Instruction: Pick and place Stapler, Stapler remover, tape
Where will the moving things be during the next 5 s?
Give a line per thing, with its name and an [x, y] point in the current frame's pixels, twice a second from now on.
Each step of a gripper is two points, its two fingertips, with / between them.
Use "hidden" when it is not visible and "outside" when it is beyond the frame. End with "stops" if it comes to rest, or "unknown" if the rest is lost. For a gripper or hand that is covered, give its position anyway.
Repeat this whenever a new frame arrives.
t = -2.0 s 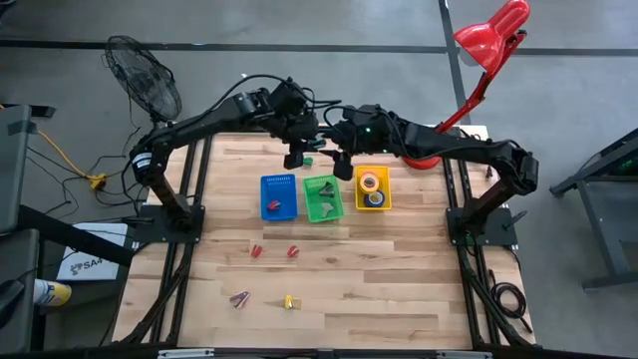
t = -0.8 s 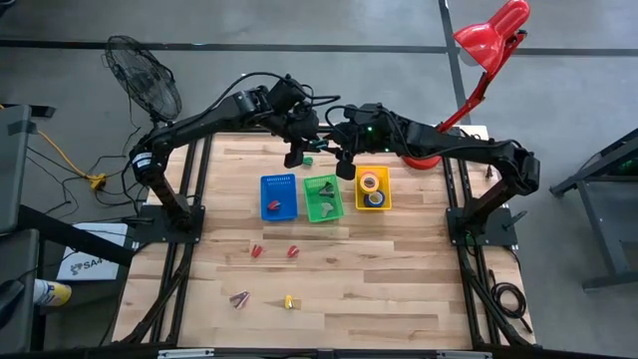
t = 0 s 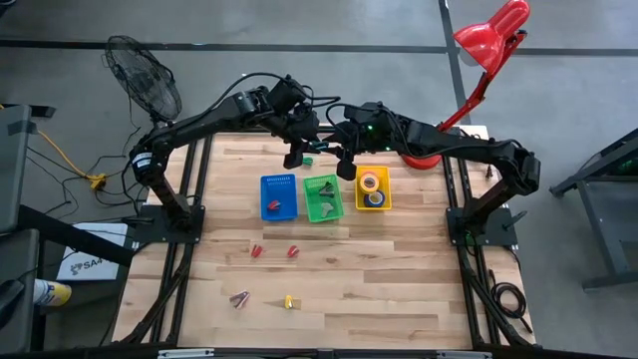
teal stapler remover: [316, 144] [317, 144] [320, 146] [323, 149] [326, 151] [328, 162] [330, 173] [325, 184] [322, 192] [320, 199] [318, 206]
robot's left gripper: [321, 144]/[320, 151] [320, 145]/[319, 151] [319, 145]/[319, 151] [318, 140]/[317, 154] [288, 127]/[288, 142] [272, 123]/[272, 139] [262, 125]/[263, 141] [257, 126]/[258, 142] [261, 123]/[261, 139] [268, 126]/[269, 141] [285, 136]/[286, 151]
robot's right gripper: [321, 150]/[321, 145] [321, 151]/[321, 146] [321, 152]/[322, 147] [326, 151]/[326, 147] [329, 152]/[330, 148] [333, 160]/[333, 156] [332, 175]/[333, 171] [326, 184]/[327, 181] [324, 192]/[325, 188] [324, 196]/[326, 187] [334, 184]/[335, 173]

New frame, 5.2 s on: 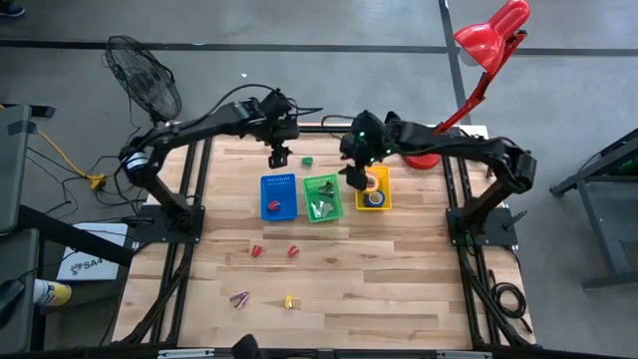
green mini stapler: [307, 161] [307, 161] [307, 161] [307, 161] [307, 161] [307, 161] [304, 159] [298, 161] [292, 170] [285, 180] hidden
robot's left gripper: [290, 138]/[291, 152] [299, 144]/[298, 156] [306, 151]/[304, 162] [305, 154]/[302, 165] [307, 156]/[303, 167] [307, 155]/[304, 166] [304, 159]/[303, 162] [297, 154]/[296, 156] [284, 162]/[282, 164] [281, 179]/[280, 181] [279, 183]/[278, 186]
robot's right gripper: [338, 174]/[340, 162] [351, 152]/[356, 141] [354, 148]/[360, 138] [355, 146]/[362, 136] [356, 144]/[363, 135] [356, 144]/[363, 135] [356, 144]/[363, 135] [355, 146]/[362, 136] [354, 146]/[361, 137] [354, 152]/[360, 143] [360, 158]/[365, 149]

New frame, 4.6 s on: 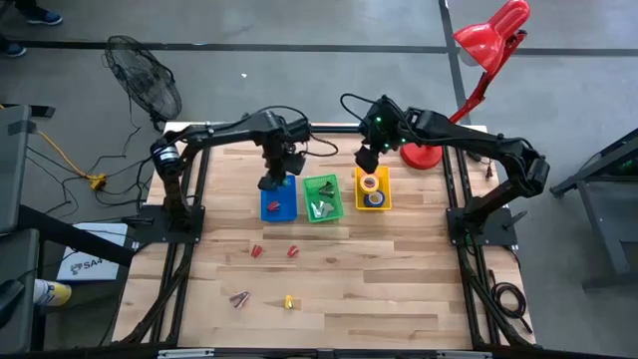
robot's left gripper: [281, 181]/[280, 183] [275, 186]/[275, 189] [275, 188]/[276, 191] [275, 186]/[276, 192] [273, 179]/[274, 189] [269, 176]/[271, 187] [247, 209]/[254, 219] [239, 235]/[247, 243] [231, 263]/[237, 274] [236, 280]/[244, 299] [235, 291]/[245, 307]
robot's right gripper: [355, 154]/[360, 144] [361, 160]/[367, 150] [376, 168]/[381, 158] [383, 165]/[389, 154] [386, 176]/[392, 166] [387, 192]/[392, 183] [389, 203]/[392, 193] [386, 214]/[389, 204] stops

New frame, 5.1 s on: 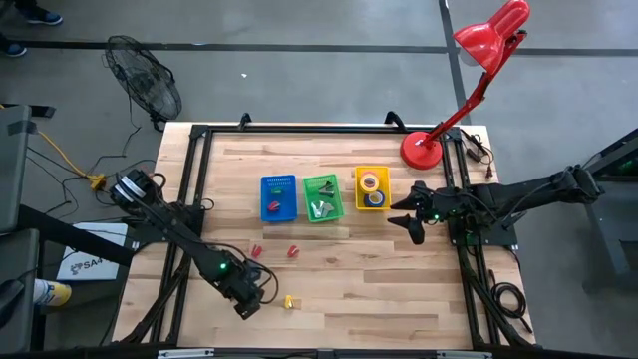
robot's left gripper: [235, 291]/[246, 307] [231, 295]/[241, 310] [235, 300]/[238, 305] [279, 271]/[282, 277] [315, 229]/[317, 236] [323, 192]/[325, 199] [321, 190]/[323, 196] [315, 192]/[317, 196] [311, 194]/[314, 199] [312, 195]/[313, 200] [313, 192]/[315, 205]
robot's right gripper: [387, 220]/[389, 209] [387, 221]/[389, 210] [387, 221]/[389, 210] [385, 219]/[387, 209] [382, 206]/[382, 194] [382, 203]/[383, 191] [382, 203]/[384, 191] [394, 203]/[393, 192] [404, 203]/[402, 191] [403, 199]/[403, 187] [403, 193]/[403, 182]

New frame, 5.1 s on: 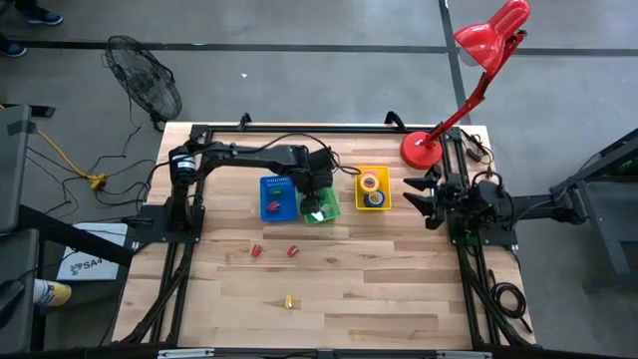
robot's left gripper: [316, 189]/[317, 204] [318, 168]/[317, 184] [312, 143]/[312, 158] [306, 131]/[306, 145] [291, 117]/[293, 132] [260, 129]/[264, 143] [237, 178]/[246, 192] [233, 220]/[239, 236] [235, 229]/[245, 243] [244, 235]/[254, 249] [248, 237]/[262, 253]

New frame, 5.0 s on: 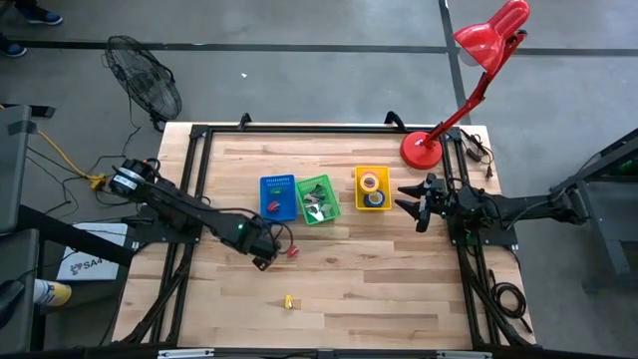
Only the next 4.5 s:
robot's left gripper: [248, 237]/[262, 253] [250, 235]/[264, 251] [256, 242]/[271, 256] [257, 246]/[271, 259] [259, 250]/[266, 257] [261, 255]/[264, 258] [263, 231]/[266, 235] [273, 200]/[276, 204] [279, 194]/[280, 199] [279, 200]/[278, 205]

